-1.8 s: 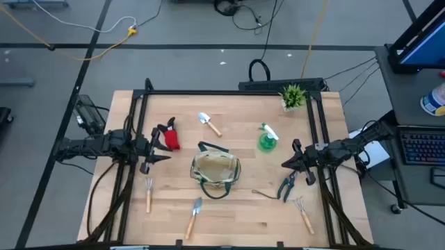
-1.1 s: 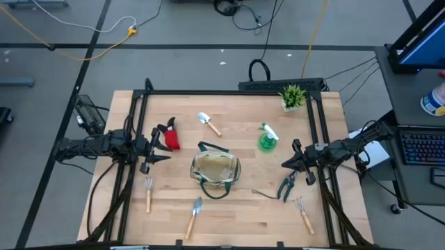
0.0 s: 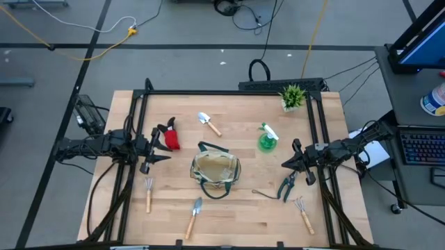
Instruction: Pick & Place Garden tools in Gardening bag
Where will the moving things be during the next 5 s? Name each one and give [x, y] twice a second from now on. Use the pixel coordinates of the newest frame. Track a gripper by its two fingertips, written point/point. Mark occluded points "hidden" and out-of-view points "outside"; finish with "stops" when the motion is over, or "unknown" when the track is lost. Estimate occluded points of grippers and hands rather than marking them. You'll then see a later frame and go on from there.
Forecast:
robot's left gripper: [173, 152]/[171, 158] [173, 152]/[171, 158] [172, 144]/[171, 150] [153, 120]/[150, 124] [170, 121]/[172, 122] [167, 124]/[172, 124] [167, 124]/[172, 123] [167, 131]/[176, 130] [164, 132]/[179, 133] [160, 133]/[174, 132] [161, 136]/[175, 135]
robot's right gripper: [282, 165]/[282, 165] [280, 154]/[280, 154] stops

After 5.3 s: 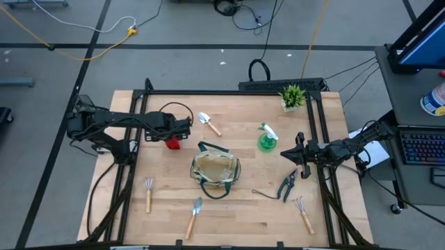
red and black gardening gloves: [170, 135] [170, 135] [170, 135] [169, 135] [169, 134] [172, 131] [175, 129] [178, 126] [165, 134] [153, 141] [187, 127]
robot's left gripper: [161, 137]/[174, 136] [160, 135]/[173, 134] [160, 139]/[173, 137] [164, 142]/[173, 140] [167, 139]/[171, 139] [182, 124]/[185, 124] [193, 119]/[193, 121] [189, 129]/[187, 132] [162, 148]/[158, 153] [163, 145]/[159, 150] [197, 129]/[197, 131]

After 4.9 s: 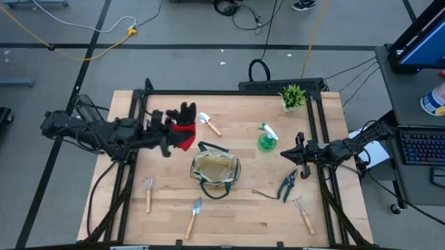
red and black gardening gloves: [184, 126] [203, 131] [224, 157] [225, 160] [224, 164] [223, 164] [222, 165] [221, 166] stops
robot's left gripper: [195, 129]/[195, 132] [210, 137]/[212, 140] [223, 164]/[223, 168] [222, 165]/[222, 169] [221, 166]/[221, 170] [222, 163]/[223, 167] [219, 165]/[220, 169] [219, 165]/[219, 169] [219, 161]/[219, 171] [216, 157]/[216, 171] [209, 150]/[210, 166]

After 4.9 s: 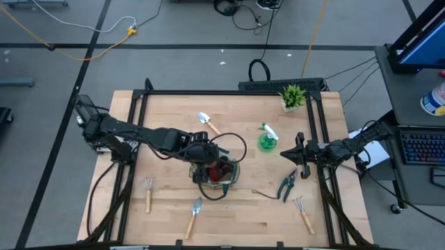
robot's left gripper: [212, 152]/[212, 168] [193, 148]/[198, 162] [182, 137]/[190, 151] [174, 137]/[182, 148] [175, 143]/[180, 153] [178, 148]/[182, 158] [179, 149]/[182, 159] [175, 144]/[177, 156] [173, 144]/[174, 156] stops
robot's right gripper: [280, 154]/[280, 154] [281, 154]/[281, 154] [281, 154]/[281, 154] [285, 148]/[285, 148] [286, 147]/[286, 147] [290, 144]/[290, 144] [283, 139]/[283, 139] [273, 142]/[274, 140] [264, 144]/[267, 136] [264, 138]/[267, 131] [270, 135]/[275, 129]

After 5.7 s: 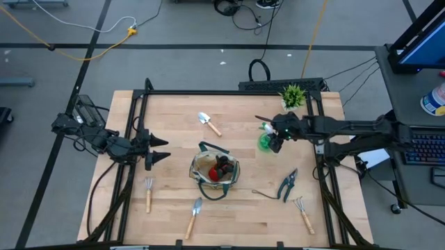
green spray bottle: [268, 139] [266, 137] [265, 136] [254, 128] [243, 127] [243, 140] [243, 149] [240, 153] [242, 160] [242, 164] [243, 168]
robot's left gripper: [169, 143]/[171, 154] [169, 143]/[171, 155] [169, 144]/[172, 154] [172, 139]/[170, 149] [175, 134]/[173, 145] [179, 137]/[175, 145] [182, 133]/[179, 142] [201, 136]/[202, 148] [222, 136]/[223, 149] [238, 144]/[237, 156] [243, 145]/[242, 157]
robot's right gripper: [268, 134]/[273, 128] [269, 132]/[272, 128] [267, 129]/[268, 128] [263, 122]/[264, 120] [257, 118]/[257, 116] [267, 135]/[266, 133] [264, 142]/[263, 140] [262, 147]/[261, 145] [263, 152]/[261, 150] [263, 156]/[262, 153] [263, 159]/[261, 157]

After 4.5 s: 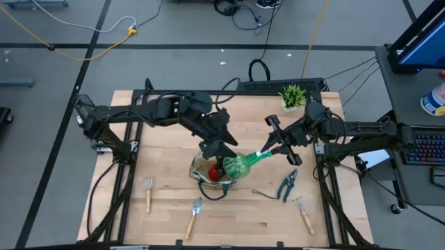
green spray bottle: [242, 164] [243, 168] [241, 168] [239, 169] [236, 169] [234, 166] [233, 164] [231, 161] [222, 152] [211, 136] [211, 138]
robot's left gripper: [238, 144]/[237, 156] [243, 145]/[242, 157] [247, 149]/[245, 160] [250, 153]/[248, 163] [250, 157]/[247, 167] [253, 159]/[250, 169] [253, 158]/[251, 165] [252, 159]/[251, 163] [239, 145]/[240, 150] [223, 125]/[227, 130] [216, 127]/[221, 132]
robot's right gripper: [263, 156]/[262, 153] [263, 159]/[261, 157] [262, 158]/[261, 156] [259, 158]/[257, 155] [256, 156]/[255, 154] [255, 152]/[253, 150] [254, 152]/[253, 150] [255, 152]/[253, 149] [249, 144]/[247, 138] [250, 140]/[248, 130] [252, 141]/[250, 131]

